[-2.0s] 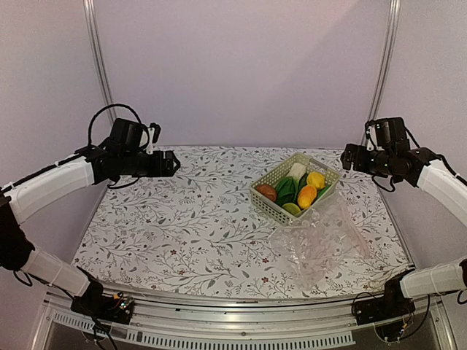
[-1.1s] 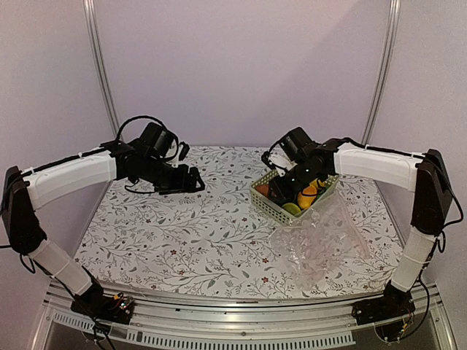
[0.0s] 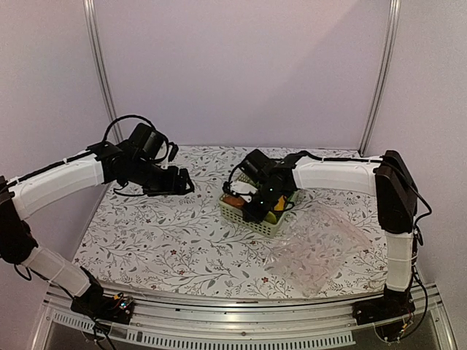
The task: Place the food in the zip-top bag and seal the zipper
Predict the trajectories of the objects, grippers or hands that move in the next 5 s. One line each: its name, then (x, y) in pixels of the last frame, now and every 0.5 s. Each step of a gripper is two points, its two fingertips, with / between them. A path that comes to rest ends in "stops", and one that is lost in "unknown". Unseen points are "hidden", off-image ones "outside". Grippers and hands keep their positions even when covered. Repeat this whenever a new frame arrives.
pale green plastic basket: (260, 203) (197, 219) stops
clear zip-top bag: (317, 248) (317, 248) (317, 248) (317, 248) (317, 248) (317, 248) (319, 240) (322, 213) (341, 158) (320, 206) (320, 207)
orange-yellow mango: (278, 202) (214, 220) stops
bright green cucumber: (287, 203) (226, 218) stops
reddish-brown potato: (234, 201) (174, 239) stops
yellow-green lime: (268, 218) hidden (210, 243) stops
robot's left gripper: (172, 191)/(194, 189) (162, 195)/(184, 191) (167, 196)/(188, 193) (211, 195)/(228, 199) (268, 238)/(279, 251) (272, 252)/(282, 266) (267, 252)/(278, 264) (255, 229)/(272, 242) (233, 173)/(259, 179) (195, 173)/(222, 171) (191, 170)/(217, 168)
robot's right gripper: (245, 220)/(246, 219) (195, 251)/(200, 239) (279, 182)/(286, 179) (347, 204)/(353, 205) (348, 213)/(357, 216) (342, 220)/(352, 223) (341, 223)/(342, 223) (349, 187)/(349, 187) (333, 141)/(333, 141) (290, 204)/(298, 199) (302, 223)/(307, 218)

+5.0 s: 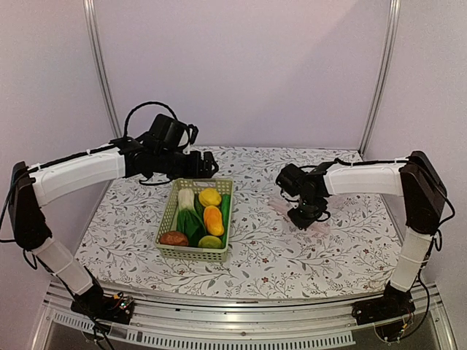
clear zip-top bag: (320, 207) (319, 207) (314, 197) (292, 168) (285, 175) (287, 171) (287, 174) (282, 171) (279, 164) (281, 161) (288, 155)
robot's left gripper: (191, 170)/(217, 168) (188, 169)/(214, 166) (189, 169)/(214, 165) (213, 174)/(237, 170) (241, 180)/(260, 174) (261, 167)/(261, 167) (263, 166)/(263, 166) (261, 158)/(261, 158) (259, 154)/(259, 154) (247, 161)/(247, 161) (249, 157)/(272, 153)
robot's right gripper: (302, 223)/(307, 218) (302, 219)/(307, 214) (306, 203)/(306, 203) (288, 172)/(288, 172) (274, 175)/(274, 175) (275, 168)/(277, 167) (262, 160)/(274, 157) (262, 174)/(275, 170) (270, 159)/(275, 158) (281, 145)/(281, 145) (292, 141)/(292, 141)

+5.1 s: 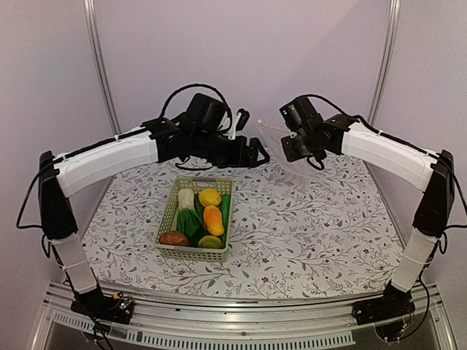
clear zip-top bag: (290, 153) (331, 149) (303, 182) (298, 184) (298, 184) (296, 182) (277, 178) (268, 179) (274, 176) (283, 168) (309, 136)
orange-yellow mango: (213, 220) (213, 220) (213, 220) (213, 220) (213, 218) (215, 191) (249, 137) (265, 120) (263, 117) (273, 165) (295, 172)
robot's left gripper: (244, 161)/(268, 159) (189, 191)/(213, 193) (188, 198)/(214, 199) (199, 212)/(220, 211) (208, 217)/(223, 215) (208, 179)/(222, 177) (246, 115)/(258, 115) (261, 107)/(275, 108) (253, 105)/(267, 104) (247, 102)/(274, 103) (210, 117)/(238, 117)
robot's right gripper: (297, 146)/(297, 146) (333, 140)/(333, 140) (291, 184)/(291, 184) (287, 180)/(287, 180) (288, 181)/(288, 181) (290, 179)/(290, 179) (277, 150)/(277, 150) (276, 151)/(276, 151) (274, 150)/(274, 150) (279, 145)/(279, 145) (323, 115)/(323, 115)

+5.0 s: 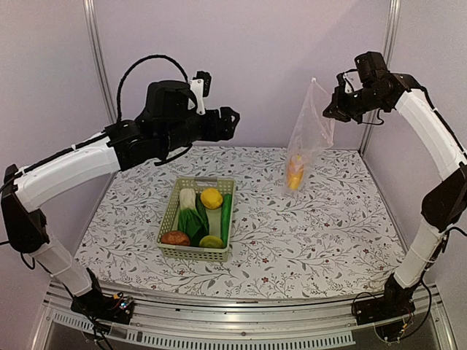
clear zip-top bag: (309, 136) (324, 155) (320, 173) (319, 173) (313, 172) (289, 168) (268, 174) (266, 177) (273, 167) (307, 139) (303, 174)
orange-yellow mango: (295, 172) (341, 177) (344, 189) (343, 190) (335, 193) (303, 204) (275, 206) (271, 210) (269, 206) (310, 171) (329, 191)
yellow lemon: (212, 198) (212, 198) (212, 198) (212, 198) (214, 183) (224, 123) (249, 112) (255, 137) (269, 191) (307, 159) (311, 188)
robot's left gripper: (210, 117)/(238, 117) (186, 184)/(208, 182) (201, 194)/(222, 190) (202, 198)/(220, 193) (200, 182)/(214, 177) (218, 115)/(231, 111) (247, 103)/(261, 102) (242, 118)/(262, 118) (235, 104)/(261, 105) (207, 135)/(232, 134) (193, 177)/(211, 175)
robot's right gripper: (323, 115)/(323, 115) (321, 162)/(321, 162) (310, 166)/(310, 166) (312, 168)/(312, 168) (310, 168)/(310, 168) (284, 155)/(284, 155) (268, 157)/(268, 157) (267, 153)/(267, 153) (275, 143)/(275, 143) (310, 121)/(310, 121) (298, 164)/(298, 164)

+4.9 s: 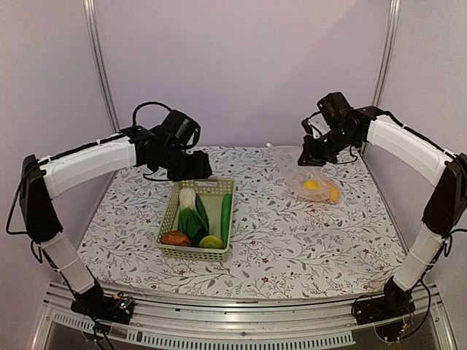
clear zip-top bag: (304, 174) (301, 174) (300, 175) (299, 176) (291, 174) (280, 175) (270, 175) (268, 175) (276, 174) (298, 176) (308, 178)
orange-yellow mango: (329, 190) (325, 194) (323, 197) (323, 198) (316, 200) (298, 207) (276, 216) (272, 218) (286, 212) (318, 199) (335, 192)
yellow lemon: (312, 187) (309, 190) (307, 192) (306, 193) (299, 197) (283, 202) (262, 206) (259, 207) (274, 203) (307, 196) (324, 193)
bright green cucumber: (225, 218) (225, 218) (225, 218) (225, 219) (218, 179) (226, 122) (247, 102) (253, 134) (261, 178) (295, 184) (311, 190)
robot's left gripper: (192, 175)/(211, 173) (210, 192)/(224, 190) (218, 200)/(231, 199) (221, 203)/(227, 202) (213, 156)/(219, 154) (210, 86)/(216, 85) (239, 64)/(246, 65) (240, 86)/(262, 91) (228, 91)/(253, 95) (199, 143)/(223, 145) (192, 185)/(211, 184)
robot's right gripper: (299, 164)/(299, 164) (295, 165)/(295, 165) (294, 164)/(294, 164) (294, 167)/(294, 167) (289, 161)/(289, 161) (277, 156)/(277, 156) (270, 153)/(270, 153) (269, 147)/(269, 147) (289, 136)/(289, 136) (311, 146)/(311, 146) (295, 165)/(295, 165)

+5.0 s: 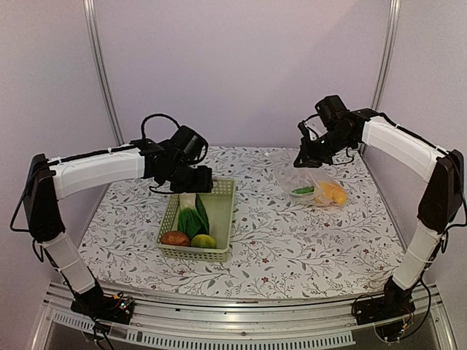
clear zip-top bag: (307, 179) (308, 182) (309, 184) (309, 183) (310, 182) (310, 182) (305, 183) (289, 183) (272, 179) (276, 170) (297, 161)
orange-yellow mango: (335, 192) (334, 193) (335, 195) (335, 195) (334, 197) (333, 201) (328, 206) (310, 214) (284, 216) (282, 210) (304, 202)
yellow lemon: (323, 193) (321, 194) (320, 195) (320, 195) (319, 194) (319, 194) (315, 200) (297, 211) (270, 210) (270, 201) (292, 195)
bright green cucumber: (310, 190) (313, 193) (314, 195) (314, 195) (314, 195) (314, 196) (307, 199) (285, 201) (261, 196) (263, 185) (285, 177)
dark green cucumber: (203, 214) (204, 215) (209, 219) (208, 217) (208, 217) (209, 214) (217, 175) (242, 122) (262, 130) (271, 172) (290, 167)
robot's left gripper: (193, 187)/(212, 186) (197, 202)/(216, 201) (196, 205)/(210, 203) (200, 195)/(203, 194) (196, 194)/(207, 191) (201, 202)/(206, 201) (206, 146)/(210, 143) (241, 78)/(245, 76) (259, 90)/(264, 89) (249, 86)/(271, 85) (204, 119)/(228, 117)
robot's right gripper: (295, 166)/(295, 166) (300, 172)/(300, 172) (303, 173)/(303, 173) (304, 171)/(304, 171) (305, 170)/(305, 170) (307, 170)/(307, 170) (308, 171)/(308, 171) (285, 157)/(285, 157) (273, 148)/(273, 148) (280, 141)/(280, 141) (310, 138)/(310, 138)

